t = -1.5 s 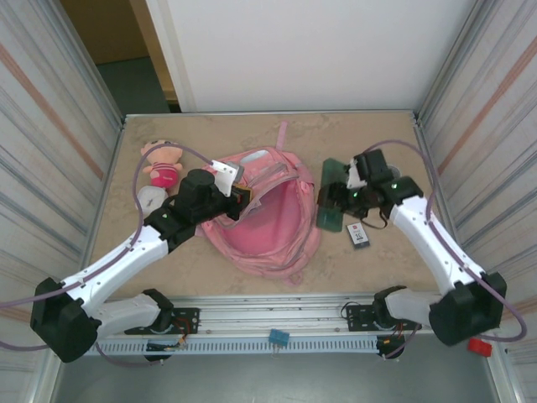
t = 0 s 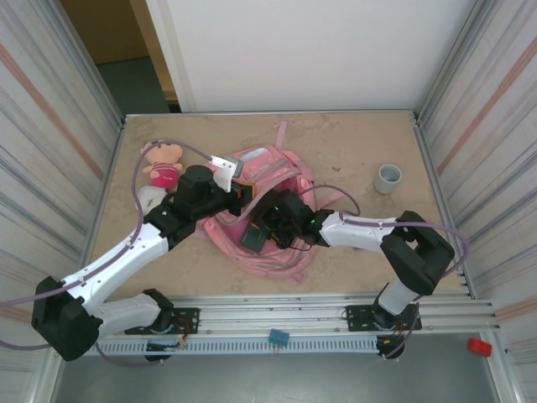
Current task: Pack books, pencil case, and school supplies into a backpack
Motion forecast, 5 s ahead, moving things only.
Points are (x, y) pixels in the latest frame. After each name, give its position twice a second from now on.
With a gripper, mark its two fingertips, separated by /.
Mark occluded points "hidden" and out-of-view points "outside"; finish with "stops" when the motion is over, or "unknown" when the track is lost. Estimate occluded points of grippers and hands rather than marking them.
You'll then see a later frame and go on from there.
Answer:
dark green pencil case: (263, 222) (260, 216) (257, 210) hidden hidden hidden hidden hidden hidden hidden hidden
robot's left gripper: (253, 185)/(254, 186) (253, 186)/(254, 186) (254, 185)/(255, 185) (254, 185)/(254, 185) (263, 206)/(263, 206) (271, 220)/(271, 220) (269, 217)/(269, 217) (270, 219)/(271, 219) (267, 215)/(271, 218) (219, 215)/(230, 214) (221, 215)/(231, 213)
robot's right gripper: (254, 224)/(268, 237) (268, 224)/(276, 233) (250, 216)/(255, 222) (257, 215)/(267, 226) (299, 208)/(312, 214) (290, 234)/(301, 217) (284, 240)/(285, 223) (288, 238)/(289, 220) (285, 223)/(285, 222) (297, 221)/(297, 220) (297, 222)/(297, 221)

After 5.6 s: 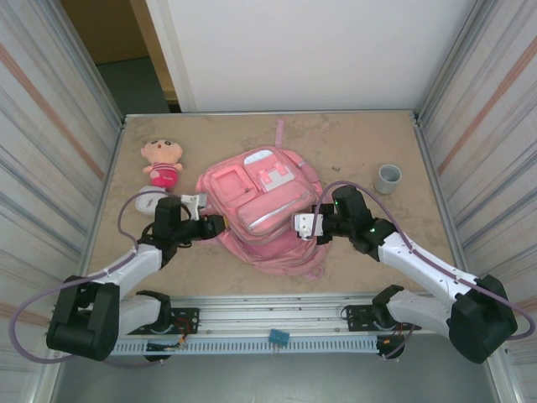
robot's left gripper: (223, 221)/(228, 221) (224, 228)/(226, 227) (225, 227)/(226, 227) (238, 239)/(239, 238) (261, 249)/(264, 250) (232, 222)/(246, 226) (217, 220)/(229, 215) (235, 228)/(238, 226) (228, 234)/(240, 232) (257, 232)/(265, 251) (256, 236)/(254, 254)
robot's right gripper: (297, 221)/(297, 220) (297, 220)/(297, 219) (297, 217)/(297, 216) (294, 212)/(294, 211) (292, 210)/(293, 209) (300, 211)/(305, 196) (301, 220)/(314, 218) (306, 223)/(316, 227) (307, 187)/(318, 192) (311, 208)/(323, 213) (311, 217)/(323, 221)

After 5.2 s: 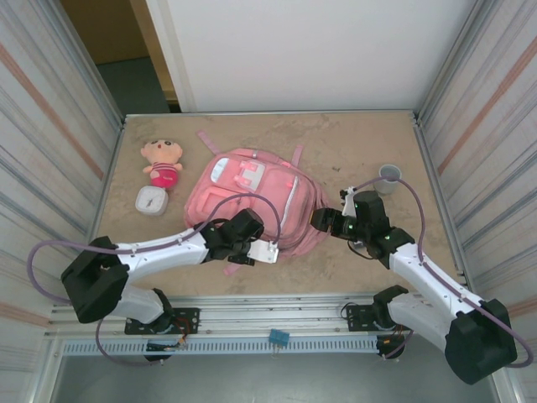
pink backpack: (257, 204) (258, 201) (265, 202) (267, 202) (267, 202) (267, 202) (263, 202) (264, 204) (265, 206) (275, 201) (274, 200)
robot's left gripper: (258, 236)/(254, 253) (264, 235)/(264, 235) (272, 234)/(272, 235) (273, 235)/(273, 235) (273, 232)/(273, 233) (273, 233)/(273, 234) (268, 231)/(268, 231) (232, 222)/(250, 231) (211, 232)/(226, 225) (219, 186)/(231, 176) (227, 232)/(233, 220)
robot's right gripper: (310, 218)/(323, 222) (311, 217)/(323, 221) (289, 248)/(300, 248) (276, 243)/(286, 244) (285, 237)/(291, 238) (290, 236)/(292, 236) (312, 224)/(313, 224) (310, 232)/(311, 232) (298, 248)/(299, 248) (267, 245)/(268, 245) (259, 244)/(261, 243)

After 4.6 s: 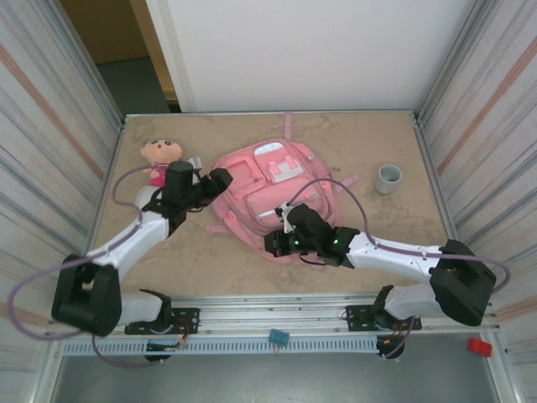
pink backpack: (274, 200) (274, 200) (272, 200) (261, 204) (261, 204) (262, 205) (260, 209) (257, 212) stops
robot's left gripper: (219, 187)/(231, 176) (230, 236)/(236, 223) (245, 226)/(245, 224) (221, 217)/(222, 217) (232, 214)/(244, 222) (265, 229)/(268, 245) (255, 227)/(255, 229) (263, 232)/(262, 250) (274, 230)/(274, 232) (265, 236)/(265, 237) (257, 229)/(258, 247)
robot's right gripper: (263, 243)/(264, 243) (259, 244)/(260, 244) (256, 245)/(257, 244) (283, 233)/(284, 233) (280, 237)/(281, 237) (277, 240)/(278, 239) (296, 226)/(297, 226) (283, 237)/(284, 237) (286, 234)/(287, 233) (300, 210)/(301, 210) (304, 192)/(313, 194)

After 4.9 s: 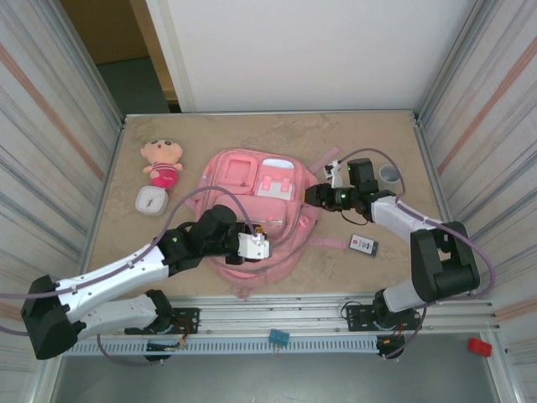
robot's left gripper: (263, 233)/(263, 248) (241, 228)/(242, 246) (235, 224)/(235, 225) (236, 223)/(236, 224) (238, 221)/(238, 221) (237, 220)/(237, 221) (238, 218)/(238, 219) (240, 214)/(240, 215) (248, 214)/(248, 215) (241, 203)/(251, 217) (233, 208)/(240, 222)
robot's right gripper: (301, 197)/(307, 199) (310, 202)/(321, 198) (295, 215)/(305, 206) (277, 219)/(282, 211) (279, 218)/(285, 209) (281, 225)/(284, 220) (279, 223)/(284, 216) (282, 221)/(282, 220) (267, 228)/(267, 228) (264, 230)/(264, 230) (276, 226)/(277, 226)

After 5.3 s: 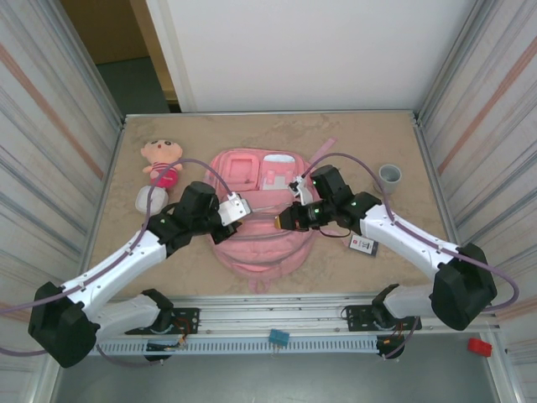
robot's left gripper: (241, 217)/(241, 217) (247, 218)/(247, 218) (246, 214)/(253, 225) (246, 221)/(258, 229) (249, 226)/(266, 234) (245, 229)/(261, 236) (250, 226)/(268, 232) (260, 220)/(267, 223) (259, 220)/(259, 220) (259, 226)/(259, 227) (248, 222)/(248, 222)
robot's right gripper: (275, 225)/(276, 225) (260, 225)/(269, 227) (280, 210)/(287, 215) (282, 211)/(283, 212) (280, 210)/(281, 211) (279, 207)/(279, 207) (277, 207)/(277, 208) (276, 207)/(276, 207) (286, 202)/(286, 202) (268, 203)/(275, 210) (277, 201)/(278, 202)

